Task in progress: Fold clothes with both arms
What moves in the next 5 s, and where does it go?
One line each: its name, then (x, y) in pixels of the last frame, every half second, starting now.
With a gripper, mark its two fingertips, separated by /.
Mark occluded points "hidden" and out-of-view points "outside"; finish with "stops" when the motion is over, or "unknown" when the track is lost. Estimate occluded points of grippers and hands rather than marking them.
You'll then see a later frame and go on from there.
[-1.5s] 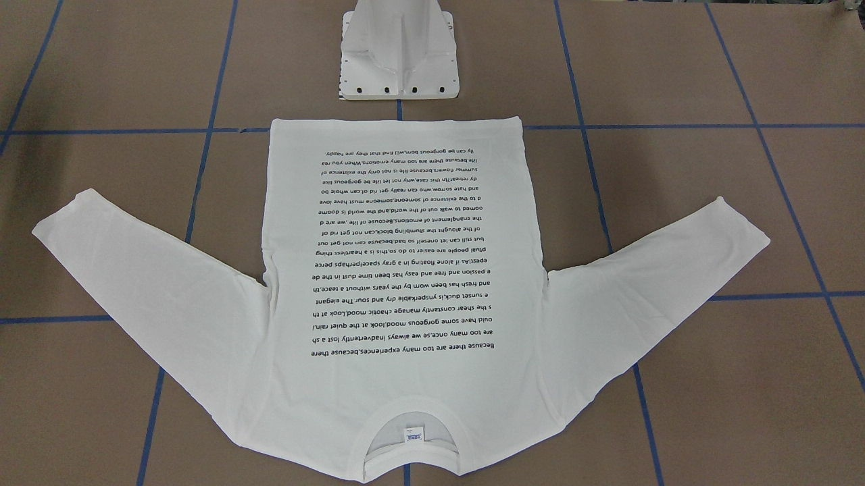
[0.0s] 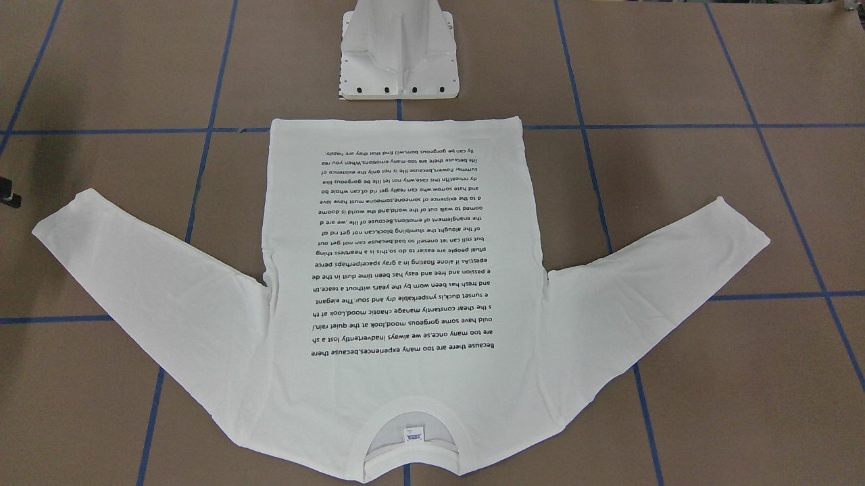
white printed long-sleeve shirt: (400, 300) (400, 300) (400, 300) (400, 300) (400, 300) (400, 300) (400, 300) (406, 300) (422, 300) (435, 300) (438, 300)
robot's right gripper: (18, 203)/outside (38, 208)/outside (49, 223)/(13, 217) (59, 228)/(23, 221) (59, 229)/(29, 222) (51, 228)/(46, 226) (60, 219)/(59, 219) (116, 221)/(116, 221) (283, 257)/(282, 257) (490, 294)/(489, 293) (545, 290)/(536, 286)

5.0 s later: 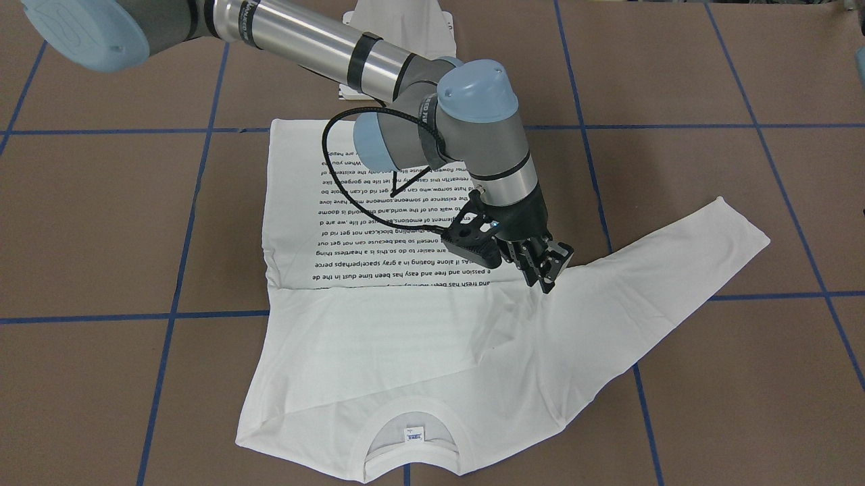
robot's left gripper: outside outside/(830, 228) (852, 260)/(803, 252) (807, 252)/(768, 249) (787, 241)/(754, 239) (773, 239)/(742, 236) (763, 239)/(744, 237) (742, 233)/(737, 232) (745, 231)/(744, 231) (779, 240)/(757, 238) (779, 240)/(758, 239)
robot's right gripper: (546, 290)/(536, 286) (574, 276)/(529, 259) (421, 283)/(383, 261) (245, 272)/(213, 253) (205, 265)/(173, 247) stops

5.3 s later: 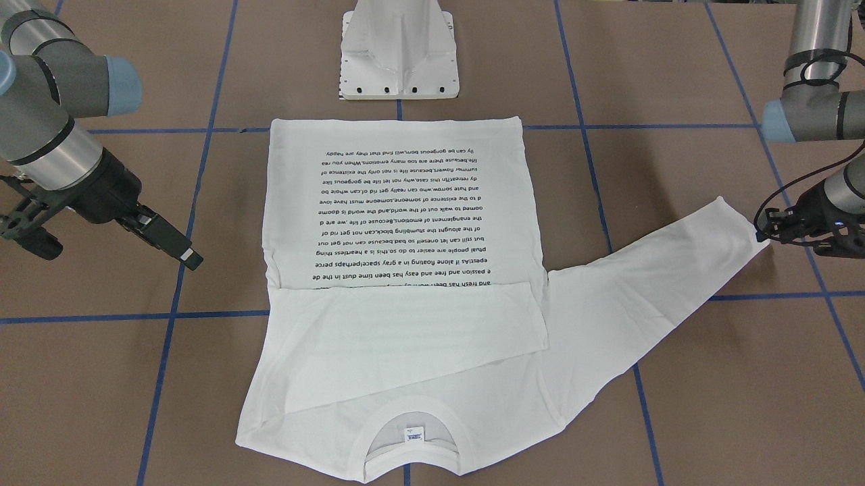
white printed long-sleeve shirt: (438, 300) (439, 300) (440, 300) (435, 301) (427, 302) (420, 302) (415, 301) (410, 300) stops
robot's left gripper: (780, 240)/(758, 238) (772, 239)/(750, 237) (763, 238)/(749, 236) (736, 230)/(735, 229) (657, 222)/(656, 222) (489, 240)/(488, 240) (347, 271)/(345, 271) (311, 255)/(303, 255) (328, 242)/(279, 239) (405, 214)/(361, 211) (458, 204)/(420, 202)
robot's right gripper: (198, 265)/(167, 246) (198, 265)/(166, 246) (198, 265)/(167, 246) (198, 265)/(167, 246) (167, 265)/(135, 247) (89, 262)/(53, 249) (41, 251)/(3, 241) (35, 247)/outside (76, 238)/(37, 230) (218, 185)/(184, 173) (282, 128)/(253, 117)

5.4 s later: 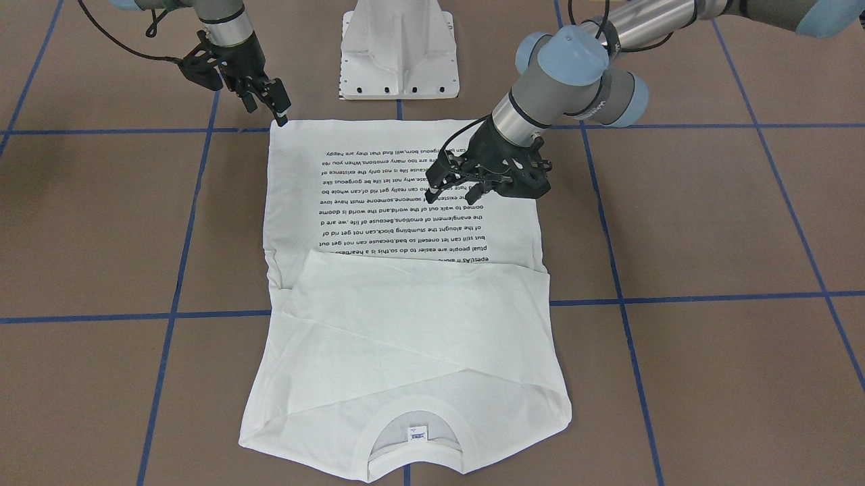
robot's left gripper: (466, 203)/(429, 201) (466, 203)/(429, 201) (470, 202)/(433, 200) (472, 202)/(435, 200) (472, 202)/(435, 200) (472, 202)/(435, 200) (475, 198)/(439, 196) (491, 195)/(455, 194) (524, 164)/(491, 166) (530, 122)/(499, 127) (522, 111)/(500, 116)
robot's right gripper: (283, 126)/(255, 113) (286, 132)/(259, 118) (284, 132)/(262, 121) (286, 129)/(264, 118) (287, 127)/(265, 116) (286, 126)/(267, 117) (278, 122)/(278, 122) stops

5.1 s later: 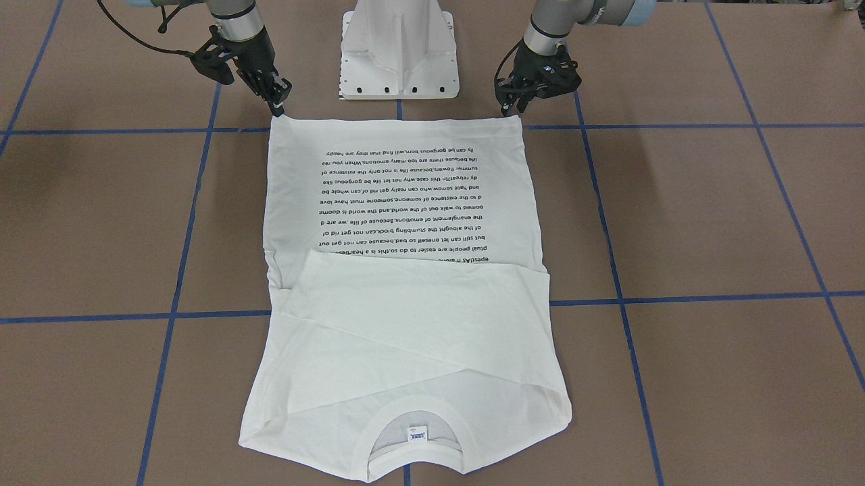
white printed long-sleeve shirt: (406, 300) (406, 300) (406, 300) (403, 290) (400, 278) (397, 266) (396, 258) (397, 274) (399, 306) (401, 320) (402, 325)
robot's left gripper: (519, 112)/(502, 116) (520, 115)/(504, 118) (519, 117)/(508, 120) (513, 120)/(513, 120) (504, 105)/(504, 105) (489, 65)/(489, 65) (493, 52)/(493, 52) (508, 149)/(508, 149) (547, 274)/(547, 274) (567, 344)/(567, 344) (574, 370)/(574, 370)
robot's right gripper: (279, 115)/(279, 115) (279, 115)/(279, 115) (279, 115)/(279, 115) (279, 114)/(279, 114) (278, 108)/(278, 108) (271, 70)/(271, 70) (256, 75)/(256, 75) (254, 154)/(254, 154) (241, 256)/(241, 256) (237, 340)/(237, 340) (234, 363)/(234, 363)

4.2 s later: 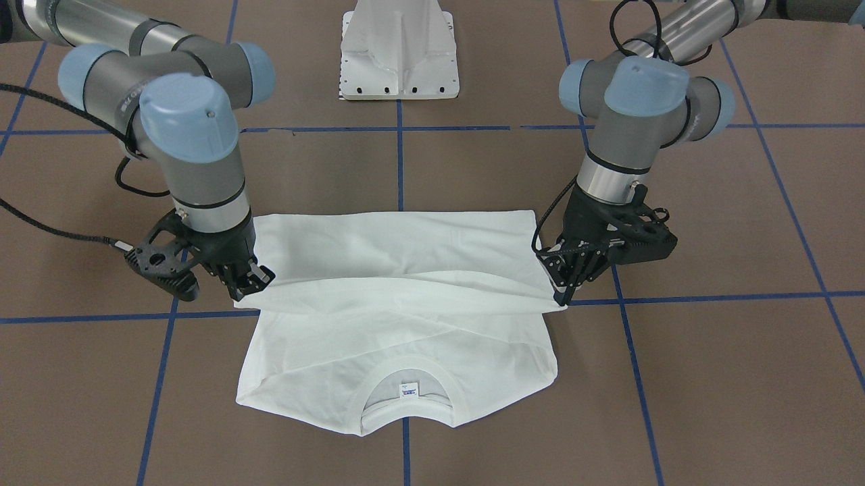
robot's left gripper: (560, 302)/(560, 302) (571, 358)/(571, 358) (573, 371)/(573, 371) (574, 377)/(574, 377) (581, 379)/(575, 380) (592, 378)/(572, 382) (594, 375)/(568, 380) (591, 374)/(563, 378) stops
robot's right gripper: (241, 294)/(241, 294) (235, 352)/(235, 352) (234, 370)/(234, 370) (226, 387)/(226, 387) (232, 389)/(232, 389) (245, 397)/(226, 386) (260, 336)/(237, 321) (270, 266)/(251, 250) (278, 254)/(259, 239) (283, 242)/(272, 233) (277, 200)/(277, 200)

